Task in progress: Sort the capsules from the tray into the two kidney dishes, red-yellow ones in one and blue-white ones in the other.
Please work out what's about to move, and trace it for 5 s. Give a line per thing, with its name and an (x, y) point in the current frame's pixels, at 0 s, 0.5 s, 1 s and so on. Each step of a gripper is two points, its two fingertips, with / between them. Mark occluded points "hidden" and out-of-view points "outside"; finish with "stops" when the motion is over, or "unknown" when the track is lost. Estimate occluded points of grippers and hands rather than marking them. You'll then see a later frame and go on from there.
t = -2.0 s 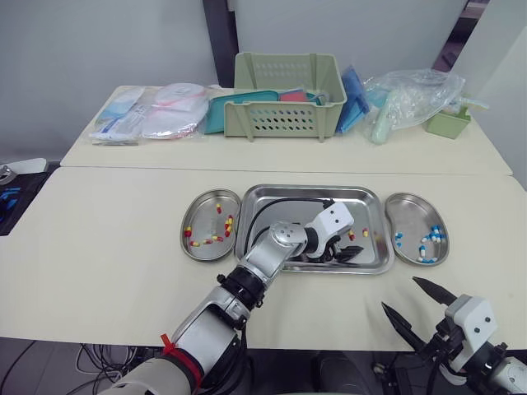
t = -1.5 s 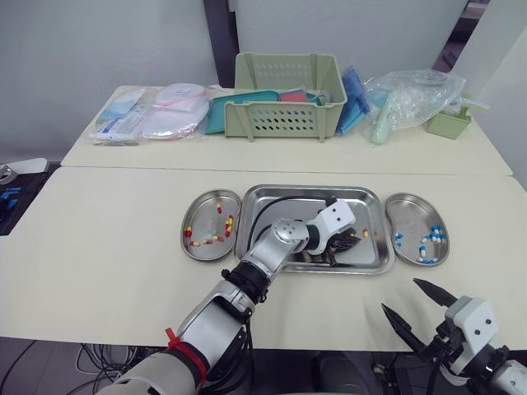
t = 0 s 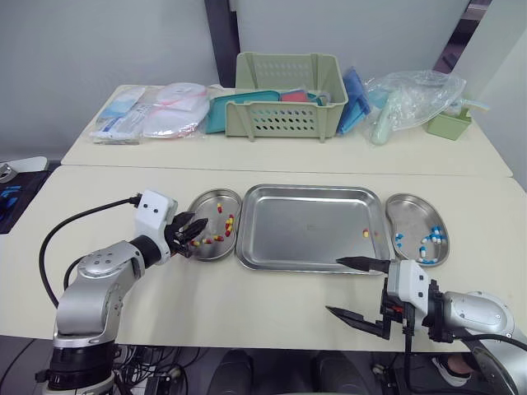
left gripper: (208, 218)/(195, 213) (175, 225)/(148, 216) (125, 259)/(87, 251) (104, 292)/(63, 288) (101, 295)/(60, 291) (189, 270)/(161, 246) (292, 250)/(274, 215) (354, 241)/(336, 214) (367, 237)/(351, 217) (366, 233)/(355, 219) (365, 230)/(359, 221)
right gripper: (325, 306)/(335, 260) (345, 291)/(361, 251) (395, 285)/(418, 252) (427, 288)/(452, 259) (402, 293)/(428, 263) (383, 298)/(406, 268) (374, 296)/(400, 269) (370, 292)/(399, 268) (367, 291)/(397, 268) (364, 290)/(396, 267) (362, 290)/(395, 267)

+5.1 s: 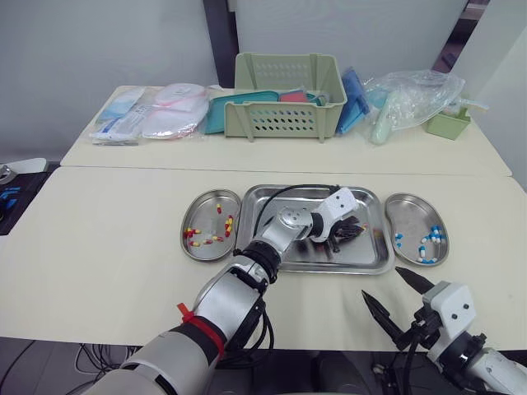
red-yellow capsule: (365, 228) (366, 230) (366, 230) (366, 230) (366, 230) (366, 229) (370, 228) (345, 221) (245, 225) (219, 231) (215, 228)
left gripper: (365, 229)/(360, 221) (366, 226)/(360, 218) (371, 225)/(358, 210) (367, 233)/(357, 217) (369, 235)/(359, 218) (366, 230)/(362, 225) (369, 230)/(366, 225) (343, 225)/(340, 220) (245, 229)/(240, 224) (219, 231)/(212, 223) (213, 234)/(196, 216)
right gripper: (361, 290)/(394, 267) (361, 290)/(393, 267) (361, 290)/(393, 267) (360, 291)/(392, 269) (358, 292)/(390, 270) (357, 293)/(390, 271) (357, 292)/(390, 270) (357, 290)/(387, 263) (359, 300)/(379, 263) (348, 300)/(363, 260) (343, 299)/(357, 257)

